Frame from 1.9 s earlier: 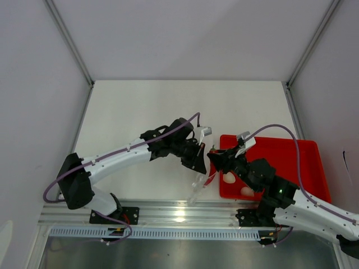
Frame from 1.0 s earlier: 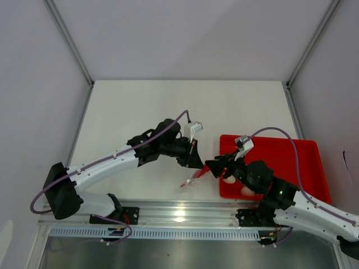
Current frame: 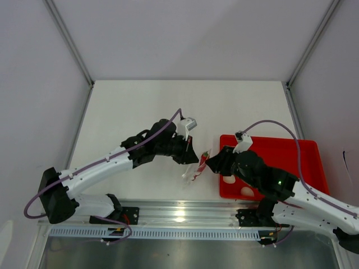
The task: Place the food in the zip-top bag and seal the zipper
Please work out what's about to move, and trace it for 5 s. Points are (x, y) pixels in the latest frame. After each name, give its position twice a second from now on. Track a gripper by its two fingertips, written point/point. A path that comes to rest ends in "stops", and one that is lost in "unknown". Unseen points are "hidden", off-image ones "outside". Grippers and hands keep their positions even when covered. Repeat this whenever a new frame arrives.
red chili pepper: (201, 165) (200, 164) (200, 164) (199, 164) (196, 164) (192, 168) (195, 169) (195, 168) (196, 169) stops
robot's right gripper: (206, 161)/(212, 161) (200, 162)/(206, 163) (202, 159)/(207, 161) (203, 157)/(204, 157) (206, 154)/(207, 155) (204, 154)/(204, 154) (202, 151)/(211, 153) (228, 157)/(243, 162) (224, 173)/(237, 179) (224, 174)/(235, 179) (232, 159)/(246, 167)

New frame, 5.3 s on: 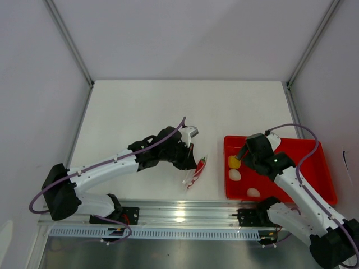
clear zip-top bag: (195, 170) (196, 171) (197, 172) (198, 173) (200, 175) (198, 176) (194, 177) (189, 174) (190, 172) (193, 174) (197, 177)
red chili pepper: (198, 171) (199, 171) (200, 173) (201, 174) (203, 174) (200, 176) (192, 179) (188, 174) (192, 171) (194, 174) (199, 178)
yellow lemon: (234, 162) (234, 163) (234, 164) (231, 162) (228, 159) (220, 160) (209, 164) (208, 168) (215, 169) (244, 162) (235, 163)
robot's right gripper: (239, 156)/(252, 165) (231, 156)/(246, 164) (228, 158)/(239, 165) (230, 157)/(240, 164) (230, 151)/(241, 156) (202, 155)/(212, 154) (201, 157)/(212, 158) (199, 160)/(209, 163) (207, 162)/(218, 166) (241, 155)/(251, 163) (230, 157)/(240, 164)

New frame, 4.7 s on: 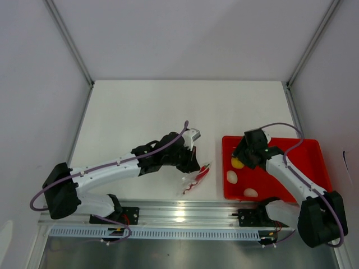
red chili pepper: (198, 178) (199, 178) (199, 176) (198, 172) (196, 171) (195, 170) (196, 171) (198, 176) stops
robot's left gripper: (200, 168)/(200, 168) (202, 168)/(202, 168) (200, 165)/(200, 165) (199, 161)/(199, 161) (199, 160)/(199, 160) (194, 157)/(194, 157) (191, 156)/(191, 156) (194, 158)/(194, 158) (196, 162)/(201, 166) (198, 166)/(204, 170) (198, 166)/(205, 171)
robot's right gripper: (233, 155)/(243, 162) (228, 157)/(240, 164) (220, 151)/(237, 159) (207, 158)/(219, 164) (200, 161)/(209, 166) (206, 170)/(206, 170) (207, 169)/(207, 169) (214, 174)/(214, 174) (212, 169)/(212, 169) stops

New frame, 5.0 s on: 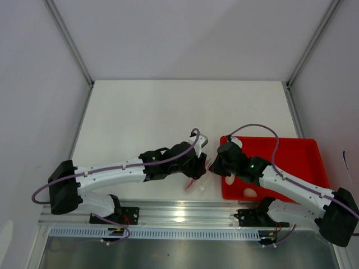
clear zip-top bag: (200, 177) (200, 177) (199, 175) (195, 173) (194, 171) stops
yellow lemon: hidden hidden hidden hidden hidden (232, 164) (232, 164) (232, 164) (232, 163) (231, 161) (212, 155)
robot's left gripper: (198, 166)/(205, 171) (200, 165)/(208, 171) (200, 166)/(202, 168) (197, 157)/(197, 157) stops
robot's right gripper: (210, 169)/(210, 169) (209, 169)/(209, 169) (209, 169)/(209, 169) (212, 170)/(212, 170) (207, 166)/(211, 167) (207, 157)/(219, 160) (231, 153)/(247, 161) (228, 160)/(244, 167) (228, 159)/(239, 164) (229, 155)/(240, 159) (210, 149)/(220, 153)

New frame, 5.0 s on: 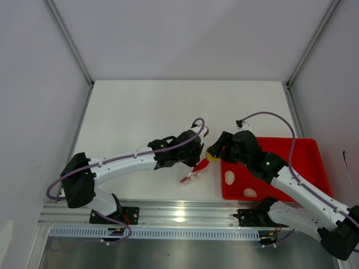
clear zip-top bag: (195, 170) (188, 171) (191, 165) (193, 165) (194, 166) (195, 168) (196, 169) (201, 168) (203, 168) (201, 169) (198, 166)
red chili pepper: (196, 169) (186, 170) (191, 160) hidden (194, 162) (196, 163) (196, 165) (197, 162) (196, 162) (194, 164) (194, 159)
yellow lemon: (213, 155) (204, 162) (201, 169) (201, 171) (206, 171) (209, 172) (208, 173) (210, 168) (209, 166) (202, 170) (196, 173)
robot's left gripper: (199, 159)/(199, 159) (195, 160)/(195, 160) (198, 158)/(198, 158) (202, 162)/(202, 162) (206, 164)/(206, 164) (208, 164)/(208, 164) (207, 164)/(207, 164) (208, 166)/(208, 166) (207, 172)/(207, 172) (203, 172)/(203, 172) (199, 168)/(199, 168)
robot's right gripper: (210, 149)/(220, 153) (200, 157)/(210, 160) (197, 164)/(207, 167) (198, 167)/(208, 167) (203, 170)/(213, 167) (208, 167)/(218, 168) (206, 167)/(215, 172) (210, 161)/(216, 169) (207, 158)/(213, 166) (202, 160)/(214, 169) (213, 155)/(222, 159)

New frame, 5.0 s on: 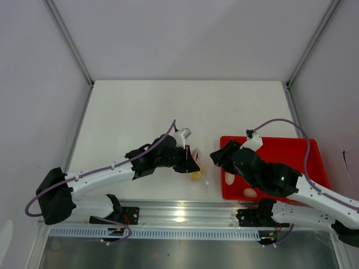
yellow lemon: (196, 174) (198, 164) (194, 169) (196, 171) (196, 173) (197, 173) (197, 174) (197, 174) (197, 174) (197, 174) (199, 172)
pale egg: (229, 178) (229, 178) (233, 175) hidden (227, 148) (229, 149) (232, 150) (232, 150) (231, 150) (231, 151) (224, 151)
robot's right gripper: (211, 154)/(220, 158) (230, 160)/(242, 167) (229, 173)/(240, 180) (226, 172)/(238, 179) (227, 158)/(242, 166) (225, 149)/(239, 155) (227, 146)/(239, 152) (227, 147)/(240, 153) (228, 145)/(237, 149) (230, 145)/(239, 148) (219, 146)/(228, 149)

